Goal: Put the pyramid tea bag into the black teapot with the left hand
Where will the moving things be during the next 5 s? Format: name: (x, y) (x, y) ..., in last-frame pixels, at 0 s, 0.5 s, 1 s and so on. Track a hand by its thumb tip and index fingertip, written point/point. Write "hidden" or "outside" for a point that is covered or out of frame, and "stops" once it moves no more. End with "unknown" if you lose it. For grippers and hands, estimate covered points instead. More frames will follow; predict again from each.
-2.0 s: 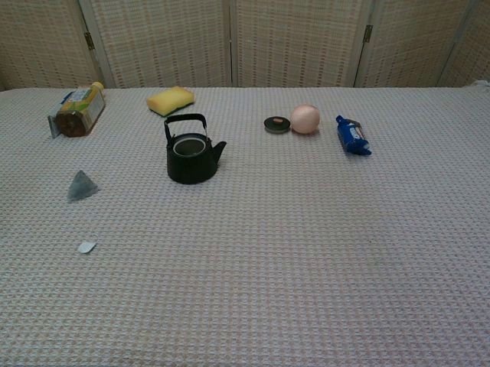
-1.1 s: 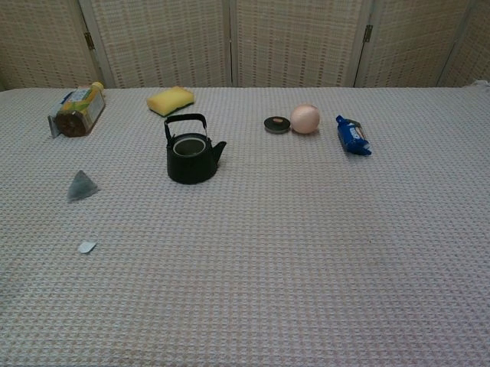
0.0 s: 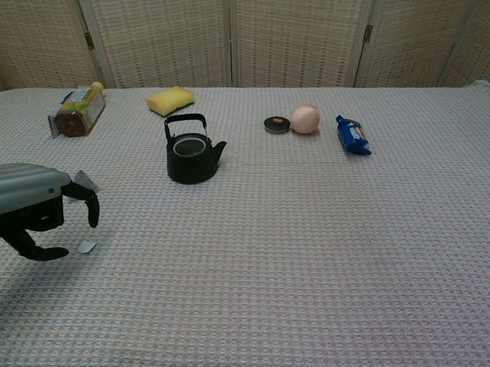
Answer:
pyramid tea bag: (82, 188) (82, 188) (82, 188) (82, 188) (82, 188) (82, 188) (82, 188) (82, 188) (82, 188) (81, 193) (86, 212)
left robot hand: (67, 252)/(93, 226) (80, 257)/(103, 233) (82, 256)/(103, 234) (84, 259)/(100, 240) (85, 256)/(94, 242) (84, 253)/(88, 243) (79, 247)/(78, 240) (75, 239)/(70, 233) (60, 229)/(54, 224) (44, 207)/(37, 202) (51, 165)/(45, 159)

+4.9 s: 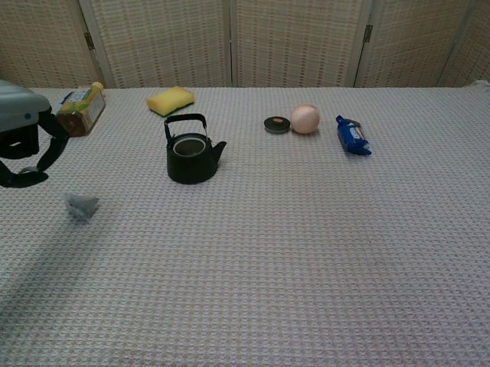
pyramid tea bag: (81, 206) (106, 216) (135, 158) (160, 147) (179, 135) (198, 133) (194, 132) (186, 136) (187, 143) stops
left robot hand: (47, 176)/(40, 170) (73, 121)/(68, 114) (109, 61)/(103, 53) (146, 45)/(143, 37) (175, 38)/(174, 29) (190, 44)/(189, 36) (188, 59)/(187, 51) (180, 81)/(180, 73) (176, 130)/(178, 123) (142, 200)/(179, 154) (88, 188)/(170, 153)

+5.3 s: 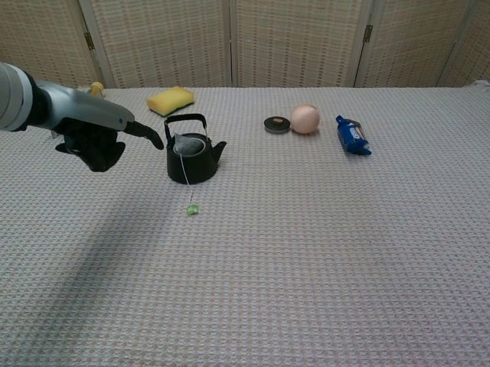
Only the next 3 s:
left robot hand: (57, 148)/(162, 148) (85, 122)/(175, 131) (109, 127)/(189, 138) (112, 133)/(188, 144) (113, 146)/(188, 154) (107, 136)/(198, 145) (68, 123)/(158, 100)

